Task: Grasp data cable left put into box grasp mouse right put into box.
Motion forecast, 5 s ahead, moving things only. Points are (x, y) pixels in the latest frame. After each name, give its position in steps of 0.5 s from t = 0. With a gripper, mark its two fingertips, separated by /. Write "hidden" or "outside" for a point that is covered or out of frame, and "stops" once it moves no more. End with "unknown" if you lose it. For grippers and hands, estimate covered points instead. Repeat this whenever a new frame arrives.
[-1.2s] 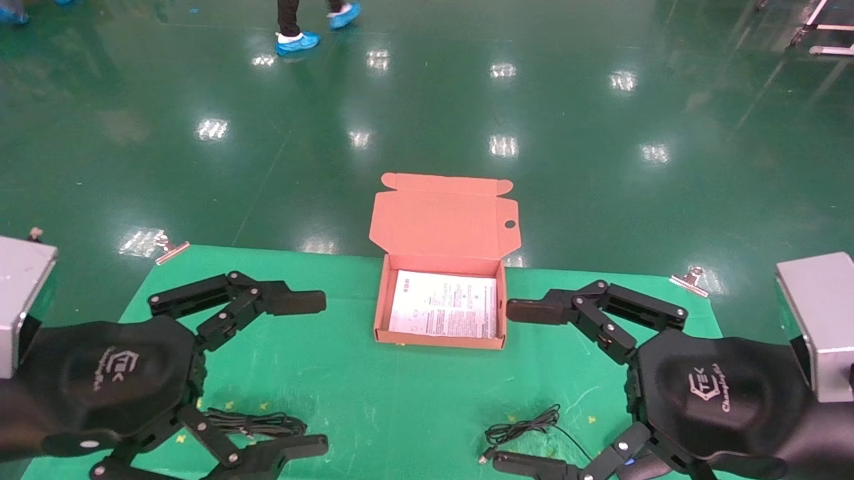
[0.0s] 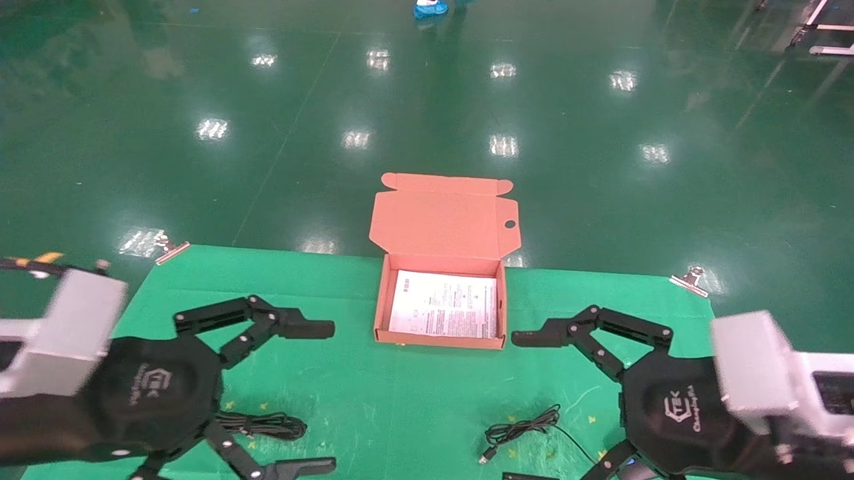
black coiled data cable: (255, 424) (255, 424) (255, 424) (255, 424) (255, 424) (255, 424) (255, 424) (255, 422) (259, 406) (282, 342) (304, 278)
black wired mouse: (642, 461) (642, 461) (642, 461) (642, 461) (642, 461) (642, 461) (642, 461) (642, 461) (633, 447) (590, 376) (546, 305)
robot's left gripper: (325, 452)/(327, 345) (317, 479)/(328, 393) (263, 479)/(280, 411) (242, 470)/(258, 410) (243, 462)/(253, 406) (244, 456)/(248, 403) (246, 452)/(249, 407) (249, 441)/(251, 418) (250, 431)/(251, 422) (243, 397)/(243, 389) (262, 323)/(263, 316)
robot's right gripper: (521, 461)/(524, 355) (552, 468)/(540, 384) (582, 454)/(557, 391) (579, 443)/(552, 390) (565, 453)/(540, 402) (559, 455)/(537, 406) (557, 452)/(537, 408) (551, 443)/(539, 417) (546, 432)/(542, 423) (560, 376)/(558, 372) (567, 255)/(566, 251)

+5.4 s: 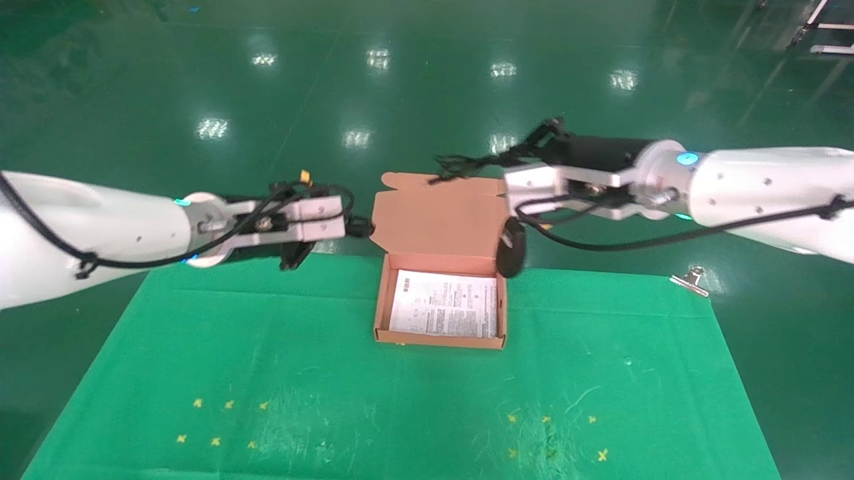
black coiled data cable: (322, 227) (324, 185) (306, 199) (273, 214) (259, 219) (259, 219) (319, 229) (380, 240) (434, 280) (446, 301) (446, 305)
black wired mouse: (511, 248) (468, 202) (471, 248) (422, 265) (407, 288) (426, 309) (426, 312) (427, 314) (427, 315) (424, 316) (420, 317)
robot's left gripper: (305, 245)/(305, 237) (317, 194)/(317, 187) (302, 209)/(301, 202) (263, 225)/(262, 218) (249, 230)/(247, 223) (248, 230)/(247, 223) (270, 230)/(269, 223) (354, 236)/(354, 229) (415, 265)/(416, 259) (439, 288)/(440, 282) (439, 290)/(441, 281)
robot's right gripper: (510, 175)/(510, 171) (463, 151)/(463, 146) (442, 175)/(442, 171) (409, 206)/(408, 202) (416, 251)/(416, 247) (447, 283)/(447, 280) (450, 287)/(451, 281) (486, 260)/(490, 242) (538, 242)/(547, 204) (556, 245)/(570, 195) (557, 246)/(572, 194)

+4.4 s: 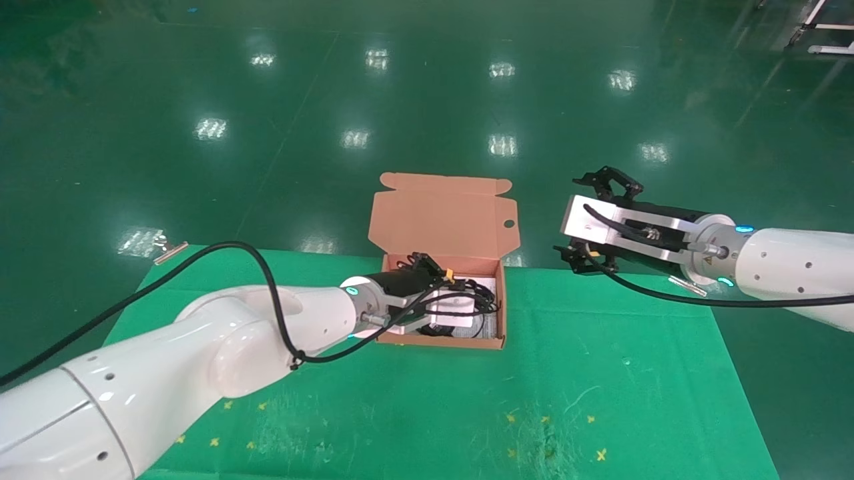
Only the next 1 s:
robot's left gripper: (436, 286)/(437, 280) (440, 290)/(441, 282) (428, 269)/(430, 249)
robot's right gripper: (555, 244)/(568, 196) (558, 246)/(572, 194) (558, 229)/(573, 176)

